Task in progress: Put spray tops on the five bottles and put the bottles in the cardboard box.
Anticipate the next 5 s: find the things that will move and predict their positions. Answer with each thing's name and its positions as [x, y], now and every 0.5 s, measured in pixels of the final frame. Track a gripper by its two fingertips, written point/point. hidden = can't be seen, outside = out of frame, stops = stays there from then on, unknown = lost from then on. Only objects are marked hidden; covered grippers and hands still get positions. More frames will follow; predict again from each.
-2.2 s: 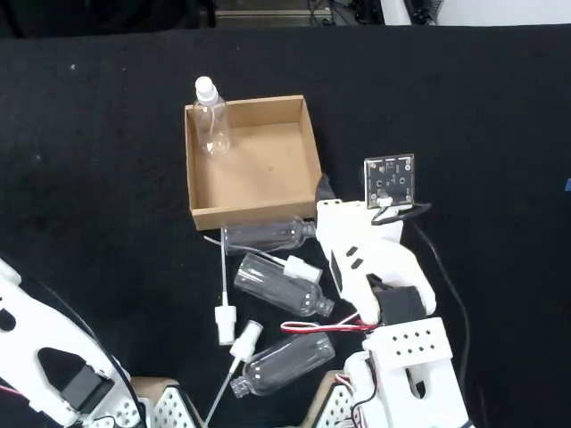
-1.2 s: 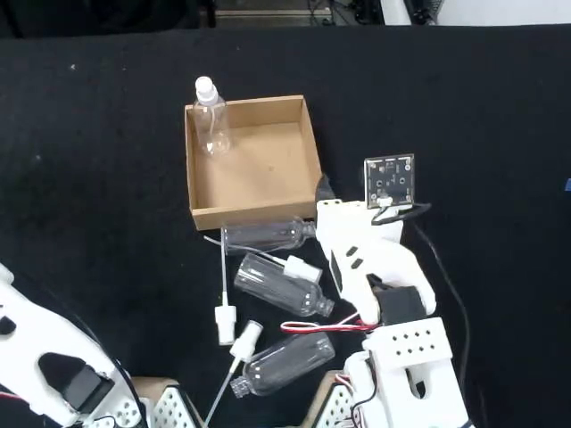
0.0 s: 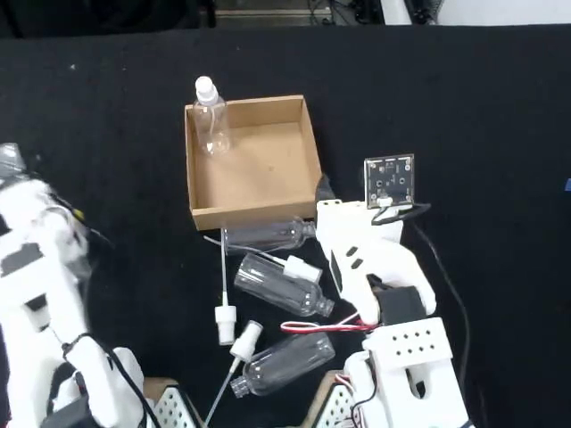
clear plastic bottle: [69, 250] [113, 270] [121, 275] stops
left gripper: [50, 243]/[84, 227] [95, 256]/[140, 250] outside outside outside outside outside outside outside outside outside

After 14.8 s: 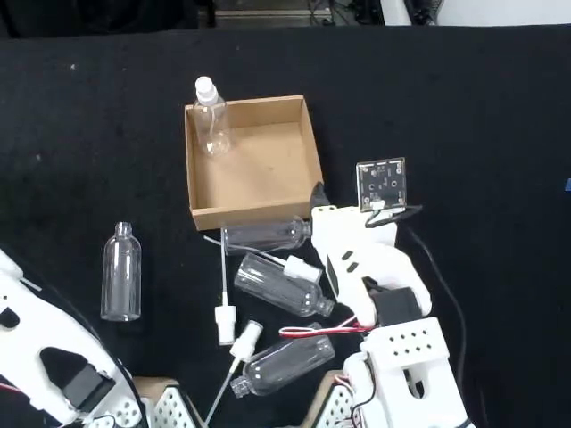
clear plastic bottle: [121, 275] [121, 275] [121, 275] [121, 275] [121, 275] [121, 275] [121, 275] [121, 275] [97, 258] [66, 238] [36, 218]
white spray top with tube: [4, 267] hidden [156, 250] [169, 278] [172, 290] stops
left gripper: outside [36, 187]/[49, 177] [161, 212]/[178, 210] [161, 220]/[191, 223] [130, 216]/[159, 216] [107, 222]/[138, 219] [103, 240]/[144, 237] [100, 258]/[150, 254] [75, 249]/[120, 237] [45, 233]/[80, 211] [15, 217]/[41, 184]
right gripper: [318, 183]/[322, 183] [332, 177]/[336, 177] [352, 164]/[356, 164] [352, 164]/[356, 164] [352, 164]/[356, 164] [352, 164]/[356, 164] [352, 164]/[356, 164] [352, 164]/[356, 164] [354, 165]/[369, 165] [356, 167]/[384, 167] [359, 168]/[400, 169]

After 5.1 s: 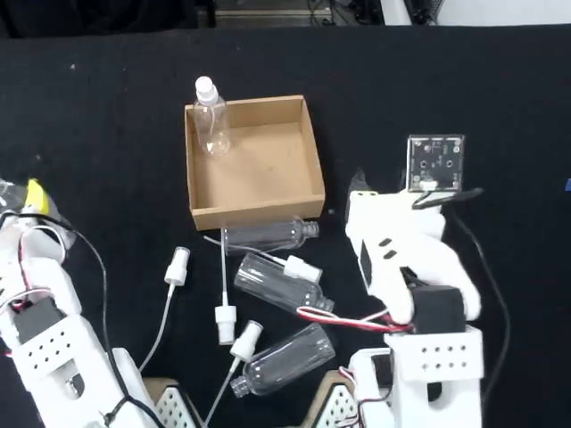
clear plastic bottle: [29, 214] [12, 241] [2, 258] [3, 259] [4, 262] [4, 262] [4, 262] [4, 262] [5, 260] [22, 246] [66, 224]
white spray top with tube: [170, 291] [170, 291] [170, 291] [170, 291] [170, 291] [169, 291] [165, 292] [163, 290] [163, 287] hidden [340, 185]
left gripper: [9, 214]/[33, 179] outside outside outside outside outside outside outside outside outside [29, 210]/[63, 190]
right gripper: [360, 169]/[403, 169] [234, 210]/[272, 198] [153, 243]/[187, 224] [150, 262]/[181, 245] [160, 275]/[189, 261] [162, 275]/[189, 265] [161, 270]/[184, 266] [158, 263]/[177, 262] [153, 243]/[172, 239] [219, 199]/[240, 189] [369, 171]/[391, 165]

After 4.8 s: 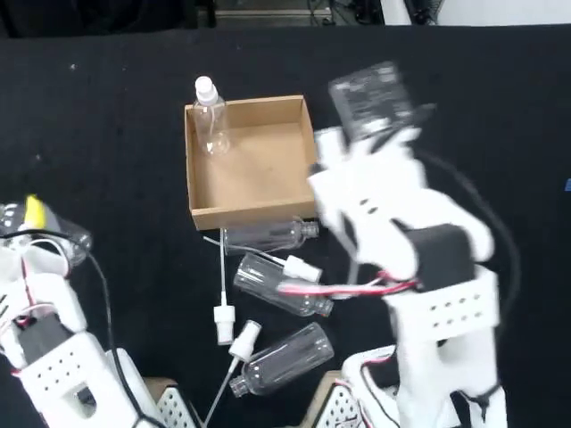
clear plastic bottle: [45, 232] [98, 213] [107, 218] [111, 219] [111, 218] [104, 203] [119, 189] [151, 182] [189, 183] [197, 185] [197, 185]
white spray top with tube: [340, 185] hidden hidden hidden hidden [419, 198] [395, 159] [334, 103] [256, 81] [215, 80] [195, 87]
left gripper: [4, 218]/[33, 195] [66, 198]/[108, 181] [80, 198]/[120, 187] [86, 198]/[125, 189] [86, 197]/[125, 188] [77, 183]/[118, 172] [90, 171]/[135, 161] [123, 163]/[169, 159] [164, 161]/[211, 164] [174, 161]/[220, 167] [174, 161]/[220, 167]
right gripper: [319, 160]/[343, 150] [444, 187]/[464, 187] [462, 203]/[480, 208] [468, 211]/[486, 217] [471, 209]/[489, 215] [435, 185]/[454, 187] [385, 139]/[412, 136] [320, 88]/[356, 78] [237, 70]/[281, 53] [195, 70]/[237, 51] [176, 80]/[212, 59]

